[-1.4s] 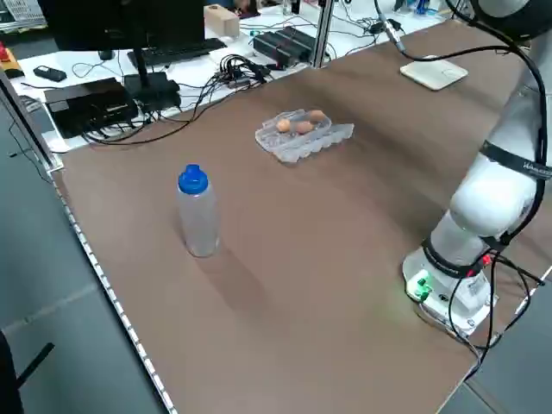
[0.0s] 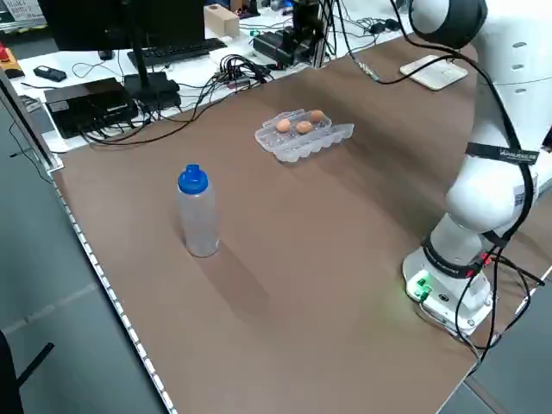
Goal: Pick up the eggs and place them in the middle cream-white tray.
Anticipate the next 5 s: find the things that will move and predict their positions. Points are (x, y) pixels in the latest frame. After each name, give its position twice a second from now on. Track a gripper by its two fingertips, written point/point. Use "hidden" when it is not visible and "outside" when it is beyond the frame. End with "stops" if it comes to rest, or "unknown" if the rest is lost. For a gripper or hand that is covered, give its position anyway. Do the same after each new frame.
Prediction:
brown egg: (317, 116) (317, 116) (317, 116) (316, 116) (315, 116) (319, 108) (323, 97) (366, 85) (395, 93) (399, 97) (399, 100)
left gripper: (298, 59)/(311, 53) (302, 79)/(315, 72) (306, 99)/(318, 91) (309, 116)/(321, 107) (309, 120)/(319, 113) (313, 113)/(322, 106) (319, 104)/(327, 96) (364, 91)/(369, 84) (393, 98)/(397, 91) (392, 93)/(396, 84) (386, 84)/(391, 73)

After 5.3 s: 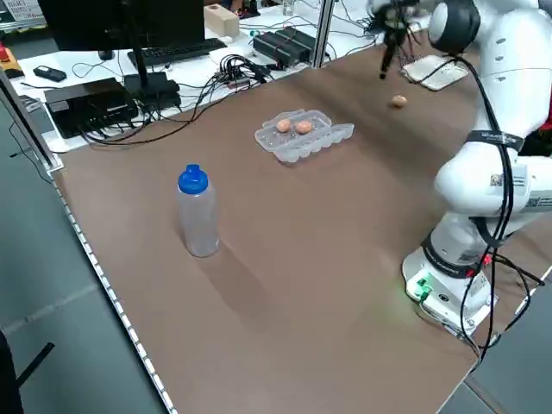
brown egg: (399, 101) (399, 101) (399, 101) (400, 101) (400, 101) (401, 102) (401, 102) (401, 102) (409, 89) hidden hidden
brown egg: (304, 127) (304, 127) (304, 127) (304, 127) (304, 127) (305, 123) (310, 107) (316, 90) (326, 77) (355, 71) (381, 74)
left gripper: (382, 78)/(387, 66) (348, 94)/(352, 83) (314, 110)/(318, 100) (296, 122)/(298, 112) (302, 127)/(303, 117) (308, 128)/(307, 118) (312, 112)/(313, 103) (317, 96)/(319, 87) (327, 83)/(329, 74) (356, 77)/(359, 69) (383, 80)/(385, 72)
right gripper: outside outside outside (405, 84)/(410, 75) (400, 97)/(405, 88) (397, 107)/(402, 98) (397, 107)/(402, 98) (398, 108)/(402, 98) (407, 94)/(411, 85) (426, 72)/(429, 64) (440, 59)/(443, 51)

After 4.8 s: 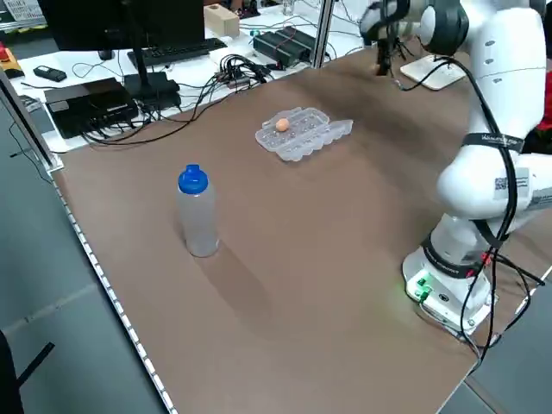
brown egg: (379, 70) (383, 81) (387, 93) (388, 96) (387, 94) stops
left gripper: (381, 75)/(384, 67) (386, 87)/(387, 79) (391, 99)/(390, 90) (389, 96)/(390, 87) (382, 82)/(388, 75) (348, 92)/(354, 84) (307, 108)/(311, 98) (288, 117)/(292, 107) (284, 123)/(288, 113) (282, 128)/(285, 117) (282, 130)/(285, 120)
right gripper: (440, 57)/(443, 49) (440, 62)/(443, 54) (439, 66)/(443, 58) (439, 68)/(444, 60) (440, 67)/(445, 59) (439, 62)/(444, 55) (437, 57)/(444, 49) (429, 57)/(436, 49) (416, 59)/(423, 51) (404, 66)/(411, 58) (394, 81)/(401, 72)

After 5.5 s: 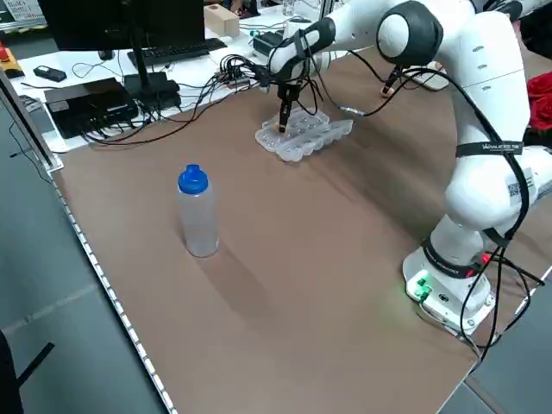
brown egg: (387, 91) (388, 92) (388, 93) (392, 89) (400, 78) (407, 70) hidden hidden hidden hidden hidden
brown egg: (282, 126) (285, 115) (288, 105) (296, 94) (310, 84) (326, 77) (350, 81) (374, 86) (383, 92) (384, 96) (384, 97)
left gripper: (282, 132)/(285, 122) (286, 121)/(288, 112) (289, 111)/(291, 101) (297, 100)/(299, 91) (311, 90)/(314, 81) (327, 83)/(331, 74) (352, 88)/(355, 79) (376, 92)/(379, 84) (386, 98)/(389, 89) (385, 95)/(389, 86) (385, 78)/(390, 69)
right gripper: (384, 96)/(390, 85) (384, 96)/(390, 86) (384, 96)/(391, 87) (388, 92)/(394, 84) (397, 83)/(403, 75) (406, 74)/(412, 66) (416, 69)/(422, 62) (425, 64)/(432, 57) (429, 66)/(436, 59) stops

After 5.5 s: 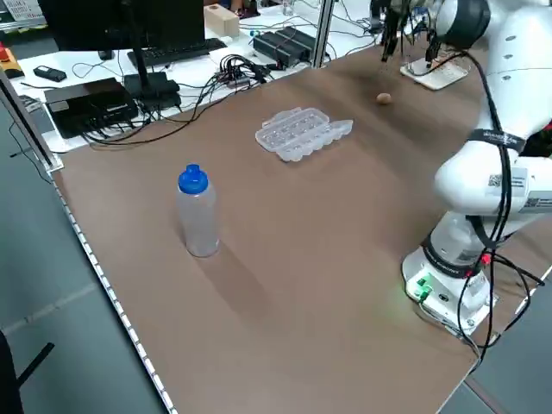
left gripper: (384, 61)/(390, 52) (358, 32)/(364, 22) (326, 21)/(343, 12) (315, 15)/(336, 7) (309, 10)/(333, 3) (309, 8)/(335, 2) (314, 9)/(339, 3) (318, 9)/(344, 4) (321, 9)/(347, 3) stops
right gripper: (428, 66)/(436, 57) (430, 51)/(437, 43) (397, 68)/(412, 64) (386, 80)/(404, 78) (381, 91)/(400, 91) (379, 97)/(398, 96) stops

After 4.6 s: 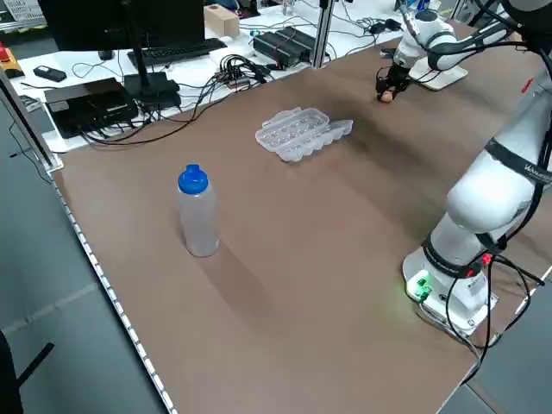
brown egg: (386, 97) (386, 97) (388, 96) (396, 94) (404, 92) (413, 82) (422, 71) (424, 68) (423, 70) stops
right gripper: (379, 99)/(393, 97) (380, 99)/(393, 97) (382, 99)/(395, 96) (390, 97)/(402, 94) (398, 95)/(410, 91) (408, 85)/(418, 80) (419, 75)/(427, 68) (422, 73)/(430, 65) (420, 75)/(429, 67) (418, 77)/(428, 69) (423, 66)/(435, 59)

